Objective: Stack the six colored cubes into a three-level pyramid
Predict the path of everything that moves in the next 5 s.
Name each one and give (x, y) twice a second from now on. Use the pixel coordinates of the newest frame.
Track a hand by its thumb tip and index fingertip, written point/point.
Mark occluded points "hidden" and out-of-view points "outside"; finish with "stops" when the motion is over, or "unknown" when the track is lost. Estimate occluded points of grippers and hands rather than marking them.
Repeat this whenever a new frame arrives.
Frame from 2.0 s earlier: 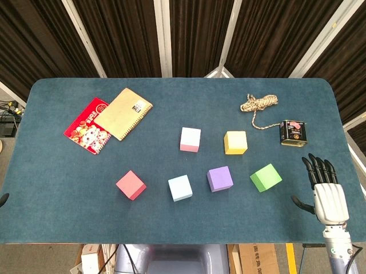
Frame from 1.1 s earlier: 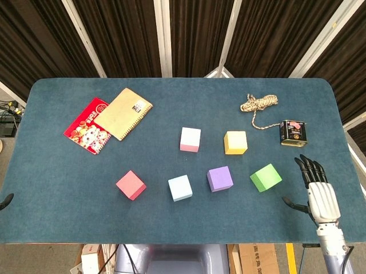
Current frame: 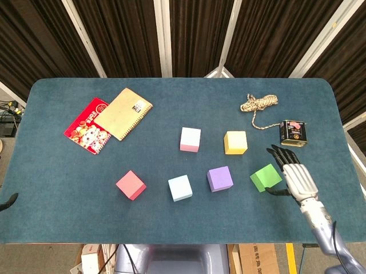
yellow cube: (236, 143) (236, 143) (236, 143) (236, 143) (236, 143) (235, 142) (234, 141) (228, 141) (219, 141) (216, 140) (215, 141)
left hand: (17, 194)/(0, 154) (15, 194)/(0, 154) (9, 191)/(0, 152) (9, 191)/(0, 152) (11, 192)/(0, 153) (13, 192)/(0, 153) (15, 193)/(0, 153) (16, 193)/(0, 153) (14, 192)/(0, 153) (13, 192)/(0, 152) (11, 192)/(0, 152)
right hand: (266, 189)/(267, 149) (242, 172)/(241, 133) (222, 158)/(220, 120) (227, 154)/(226, 124) (232, 152)/(231, 126) (234, 153)/(233, 129) (233, 150)/(233, 129) (227, 149)/(227, 128) (219, 150)/(218, 128) (214, 149)/(214, 127) (212, 150)/(213, 129)

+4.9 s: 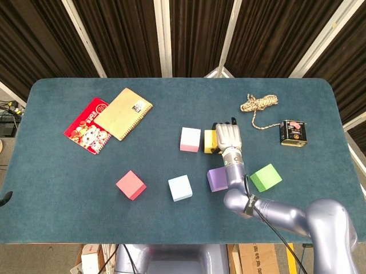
yellow cube: (214, 142) (215, 140) (210, 141) stops
right hand: (212, 150)/(213, 129) (212, 149)/(213, 127) (207, 149)/(208, 128) (205, 148)/(207, 127) (205, 149)/(206, 128) (204, 149)/(206, 128) (204, 150)/(206, 128) (204, 150)/(205, 128) (205, 150)/(206, 120) (206, 156)/(204, 122) (210, 152)/(210, 114)

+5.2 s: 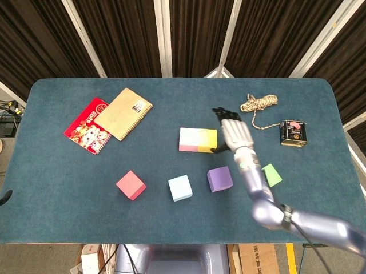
left hand: (11, 191)/(0, 151) (21, 191)/(0, 152) (45, 191)/(28, 153) (75, 185)/(72, 144) (94, 178)/(105, 140) (110, 182)/(130, 149) (119, 191)/(144, 159) (122, 196)/(146, 166) (125, 196)/(146, 172) (122, 196)/(140, 174) (118, 196)/(135, 174)
right hand: (212, 150)/(213, 110) (254, 172)/(260, 127) (273, 203)/(283, 164) (270, 206)/(278, 166) (272, 204)/(280, 164) (274, 202)/(285, 163) stops

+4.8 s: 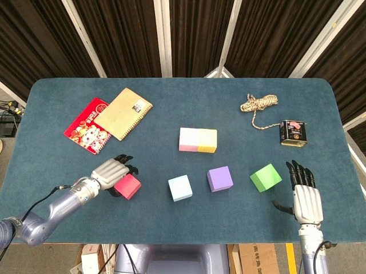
red cube: (126, 185) (122, 185) (122, 168) (125, 159) (129, 156) stops
left hand: (119, 196)/(137, 174) (116, 195)/(131, 175) (118, 180)/(128, 156) (124, 169)/(128, 146) (128, 167)/(130, 140) (122, 170)/(129, 136) (117, 167)/(128, 136) (119, 169)/(132, 140) (120, 170)/(131, 141) (124, 168)/(133, 142) (127, 166)/(136, 144)

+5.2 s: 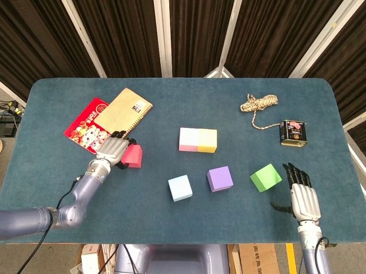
red cube: (130, 156) (130, 156) (131, 155) (136, 147) (144, 139) (155, 138) (166, 138) (167, 138) (167, 139) (169, 138) (170, 138)
left hand: (128, 166)/(136, 144) (127, 166)/(135, 143) (128, 164)/(136, 142) (133, 157)/(141, 135) (141, 148)/(150, 127) (151, 146)/(160, 126) (162, 145)/(171, 125) (163, 146)/(171, 126) (165, 147)/(172, 126) (167, 146)/(174, 126) (168, 146)/(175, 126)
right hand: (271, 203)/(283, 164) (271, 203)/(283, 164) (273, 202)/(286, 164) (274, 202)/(284, 163) (276, 201)/(282, 162) (280, 198)/(289, 160) (282, 198)/(292, 160) (282, 198)/(293, 159) stops

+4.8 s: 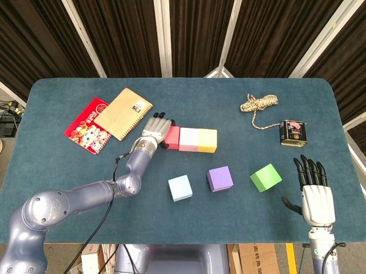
left hand: (168, 146)/(174, 126) (169, 147)/(176, 127) (169, 149)/(177, 126) (168, 149)/(177, 117) (159, 147)/(172, 112) (139, 153)/(150, 115) (106, 160)/(113, 118) (71, 168)/(66, 127) (51, 174)/(38, 134) (48, 174)/(30, 136) (46, 171)/(24, 134)
right hand: (283, 197)/(295, 159) (283, 197)/(296, 159) (282, 198)/(295, 159) (283, 198)/(295, 159) (282, 199)/(293, 159) (280, 199)/(290, 160) (278, 199)/(287, 159) (269, 193)/(272, 152) (258, 192)/(257, 151) (233, 198)/(226, 157) (216, 196)/(205, 156)

